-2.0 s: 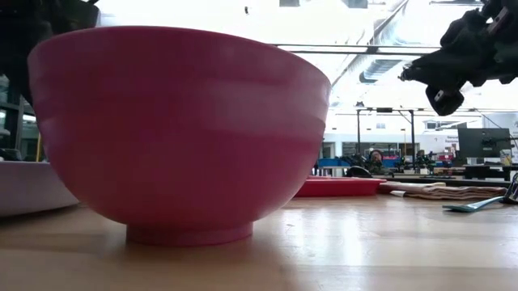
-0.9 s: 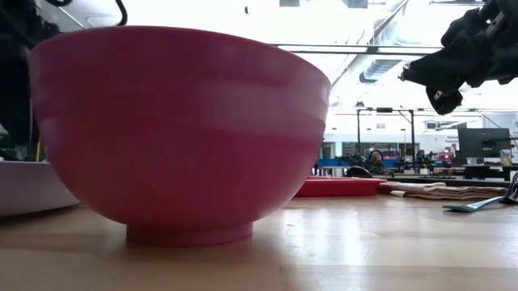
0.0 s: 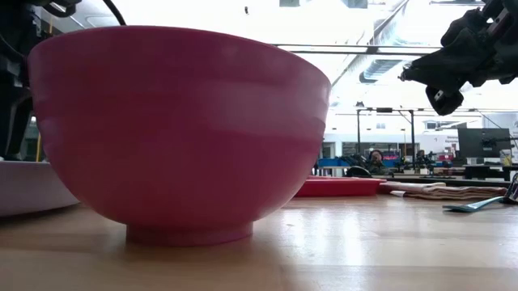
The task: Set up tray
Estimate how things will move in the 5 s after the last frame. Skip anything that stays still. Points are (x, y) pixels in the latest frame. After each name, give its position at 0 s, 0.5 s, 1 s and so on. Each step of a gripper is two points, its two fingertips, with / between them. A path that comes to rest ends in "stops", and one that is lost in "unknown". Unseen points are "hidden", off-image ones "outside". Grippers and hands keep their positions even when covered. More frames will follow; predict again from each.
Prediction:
dark pink bowl: (180, 133) (180, 133) (180, 133) (180, 133) (182, 133) (192, 133) (197, 133) stops
light pink plate: (12, 188) (12, 188) (12, 188) (15, 165) (17, 164) (19, 181) (23, 163) (51, 92) (125, 25) (212, 42) hidden
robot's left gripper: (13, 154)/outside (53, 157)/(46, 157) (59, 162)/(52, 161) (49, 184)/(38, 186) (16, 195)/(13, 195) (0, 191)/(0, 191) outside outside (80, 32)/(80, 32) (159, 47)/(160, 47) (206, 94)/(207, 94)
robot's right gripper: (411, 67)/(407, 74) (415, 72)/(411, 79) (417, 72)/(413, 79) (419, 73)/(414, 80) (419, 74)/(415, 81) (419, 74)/(414, 81) (419, 74)/(414, 81) (419, 74)/(414, 81) (419, 74)/(414, 81) (419, 74)/(415, 81) (421, 79)/(416, 86)

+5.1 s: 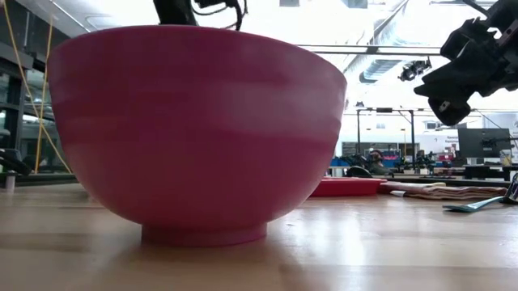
robot's left gripper: (208, 103)/(208, 103) (200, 122)/(200, 122) (198, 129)/(198, 129) (189, 138)/(189, 138) (184, 139)/(184, 139) (180, 141)/(181, 141) (174, 141)/(178, 142) (170, 142)/(177, 143) (167, 141)/(176, 142) (213, 89)/(220, 87) (221, 31)/(224, 23)

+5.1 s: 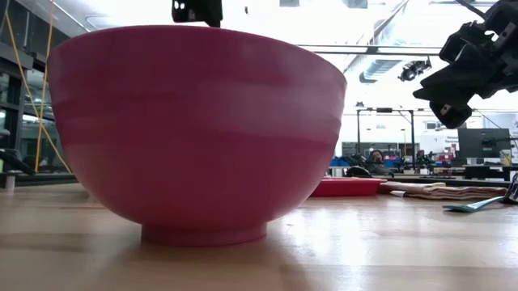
dark pink bowl: (197, 133) (197, 133) (197, 133) (197, 133) (197, 133) (197, 133) (197, 133) (197, 133) (233, 129) (257, 121) (263, 81)
robot's left gripper: (217, 23)/(220, 14) (213, 9)/outside (225, 22)/(227, 8) outside (245, 29)/outside (243, 81)/(265, 42) (235, 126)/(250, 108) (240, 145)/(256, 132) (243, 153)/(251, 146) (244, 148)/(245, 147) (248, 109)/(248, 108)
robot's right gripper: (420, 86)/(417, 93) (421, 85)/(417, 92) (424, 84)/(419, 91) (433, 79)/(427, 86) (442, 76)/(435, 84) (449, 79)/(441, 87) (453, 79)/(445, 87) stops

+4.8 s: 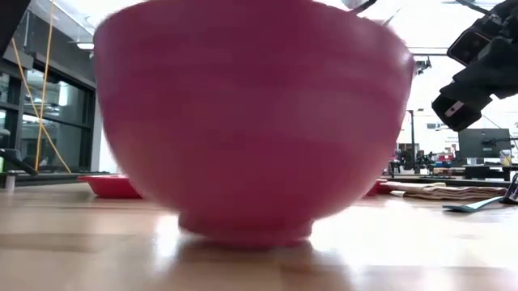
dark pink bowl: (253, 116) (278, 29) (282, 55) (278, 76) (269, 93) (262, 103) (254, 128) (245, 137) (238, 144) (236, 154) (233, 156)
robot's left gripper: (243, 139)/(243, 138) (253, 61)/(253, 61) (249, 61)/(250, 61) (244, 88)/(244, 88) (238, 93)/(239, 93) (234, 98)/(234, 98) (235, 119)/(235, 118) (218, 128)/(219, 128) (216, 134)/(217, 134) (211, 149)/(211, 149) (209, 151)/(210, 151)
robot's right gripper: (454, 80)/(446, 88) (455, 80)/(447, 88) (455, 80)/(447, 88) (455, 80)/(447, 88) (455, 80)/(447, 88) (457, 83)/(449, 92) (456, 84)/(448, 92) (452, 85)/(445, 94) (447, 88)/(440, 96) stops

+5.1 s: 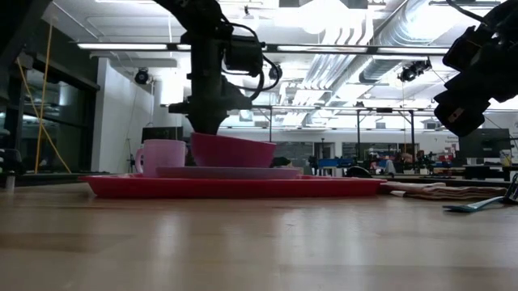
robot's left gripper: (208, 151)/(208, 151) (201, 152)/(204, 152) (200, 151)/(207, 152) (193, 150)/(201, 151) (196, 113)/(206, 112) (203, 40)/(211, 31) (161, 7)/outside outside outside (152, 18)/(151, 0) (147, 49)/(146, 32)
robot's right gripper: (446, 88)/(440, 96) (446, 88)/(440, 96) (446, 88)/(440, 96) (446, 88)/(440, 96) (442, 90)/(437, 98) (438, 91)/(433, 100) (437, 89)/(432, 98) (426, 80)/(422, 88) (415, 84)/(412, 90) (414, 81)/(411, 88) (410, 85)/(408, 92)

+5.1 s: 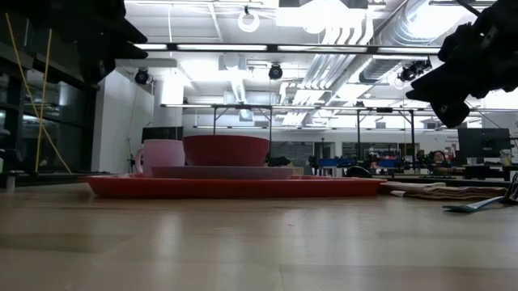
robot's left gripper: (147, 50)/(146, 33) (127, 36)/(124, 20) (118, 46)/(116, 30) (117, 49)/(115, 34) stops
robot's right gripper: (411, 88)/(408, 94) (414, 106)/(413, 111) (410, 141)/(413, 144) (440, 162)/(444, 162) (444, 165)/(449, 164) (436, 164)/(442, 165) (436, 169)/(447, 170) (435, 185)/(447, 186) (406, 174)/(415, 177) (381, 154)/(383, 155) (367, 158)/(365, 158)

